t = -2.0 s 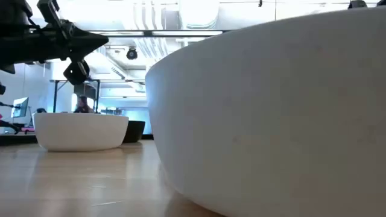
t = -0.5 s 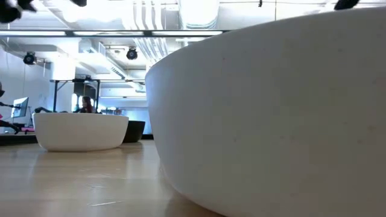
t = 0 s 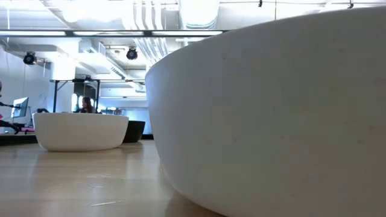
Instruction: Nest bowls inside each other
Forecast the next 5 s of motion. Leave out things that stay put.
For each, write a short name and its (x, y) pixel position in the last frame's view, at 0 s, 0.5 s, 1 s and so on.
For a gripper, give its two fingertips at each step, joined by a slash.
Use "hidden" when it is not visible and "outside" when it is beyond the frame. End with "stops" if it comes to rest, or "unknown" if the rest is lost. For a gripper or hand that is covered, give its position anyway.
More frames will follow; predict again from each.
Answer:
robot's left gripper: outside outside outside (163, 0)/(163, 0) outside outside outside outside outside outside outside
robot's right gripper: outside (265, 14)/(265, 16) (304, 57)/(308, 59) (327, 86)/(331, 88) (338, 110)/(342, 111) (339, 124)/(343, 125) (330, 132)/(335, 134) (341, 143)/(345, 145) (332, 141)/(332, 141) (247, 83)/(247, 83) (217, 79)/(217, 79)

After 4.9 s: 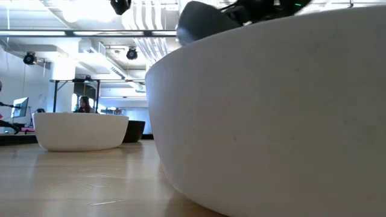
robot's right gripper: (219, 74)/(219, 74) (208, 97)/(208, 97) (212, 119)/(212, 119) (207, 108)/(210, 110) (203, 98)/(209, 104) (190, 74)/(196, 81) (196, 92)/(196, 93) (196, 92)/(196, 92) (193, 88)/(193, 88) (198, 104)/(198, 104) (194, 86)/(194, 86)

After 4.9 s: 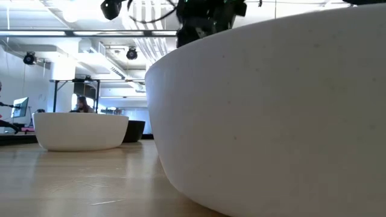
robot's left gripper: outside (142, 12)/(142, 12) (128, 37)/(128, 37) (120, 49)/(120, 49) (119, 52)/(119, 52) (120, 50)/(120, 50) (119, 48)/(119, 48) (119, 48)/(119, 48) (122, 55)/(122, 55) (122, 47)/(122, 47) (120, 42)/(120, 42)
robot's right gripper: (195, 90)/(195, 90) (193, 87)/(193, 87) (186, 84)/(189, 87) (194, 101)/(196, 105) (189, 104)/(192, 109) (192, 134)/(196, 137) (191, 126)/(191, 127) (203, 65)/(203, 65) (192, 27)/(192, 27) (182, 63)/(182, 63) (176, 83)/(176, 83)

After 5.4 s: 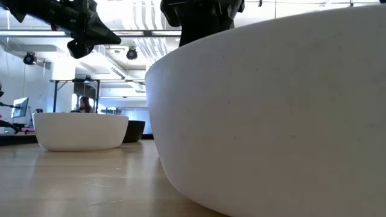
robot's left gripper: (120, 41)/(120, 41) (121, 44)/(121, 44) (126, 48)/(126, 48) (126, 48)/(126, 48) (125, 47)/(125, 47) (126, 48)/(126, 48) (126, 49)/(126, 49) (126, 49)/(126, 49) (133, 47)/(133, 47) (163, 40)/(163, 40) (147, 61)/(147, 61)
robot's right gripper: (176, 77)/(180, 83) (174, 36)/(177, 44) (174, 69)/(174, 69) (170, 60)/(170, 60) (172, 71)/(172, 71) (168, 71)/(168, 71) (161, 74)/(161, 74) (169, 67)/(169, 67) (212, 61)/(212, 61) (230, 64)/(230, 64) (223, 56)/(223, 56)

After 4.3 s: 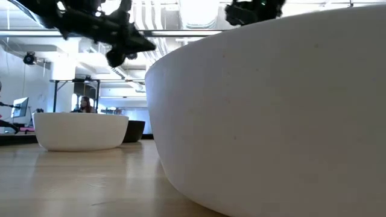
black bowl: (127, 131) (127, 131) (127, 131) (127, 131) (127, 130) (130, 108) (133, 86) (144, 54) (170, 44) (183, 52) hidden
robot's left gripper: (156, 46)/(156, 46) (154, 62)/(154, 62) (137, 73)/(137, 73) (137, 100)/(144, 95) (129, 123)/(138, 119) (128, 127)/(131, 126) (129, 106)/(129, 106) (144, 27)/(144, 27) (161, 26)/(161, 26) (159, 48)/(159, 48) (162, 64)/(162, 64)
robot's right gripper: (233, 71)/(233, 71) (224, 55)/(224, 55) (221, 55)/(221, 55) (222, 56)/(222, 56) (222, 57)/(222, 57) (222, 57)/(222, 57) (221, 55)/(221, 55) (225, 47)/(225, 47) (234, 51)/(234, 51) (237, 56)/(237, 56) (242, 69)/(242, 69)

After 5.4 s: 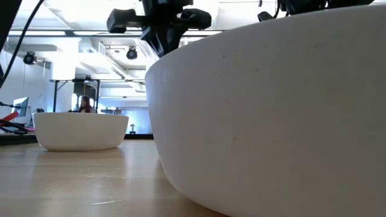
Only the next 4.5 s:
robot's left gripper: (171, 68)/(171, 68) (169, 69)/(169, 69) (164, 62)/(164, 62) (164, 81)/(164, 81) (167, 84)/(164, 84) (176, 62)/(162, 60) (167, 67)/(167, 67) (163, 78)/(163, 78) (168, 56)/(168, 56) (155, 51)/(155, 51)
robot's right gripper: (241, 69)/(241, 69) (241, 69)/(241, 69) (242, 69)/(242, 69) (242, 69)/(242, 69) (242, 69)/(242, 69) (242, 69)/(242, 69) (242, 69)/(242, 69) (242, 69)/(242, 69) (241, 68)/(241, 68) (237, 60)/(237, 60)

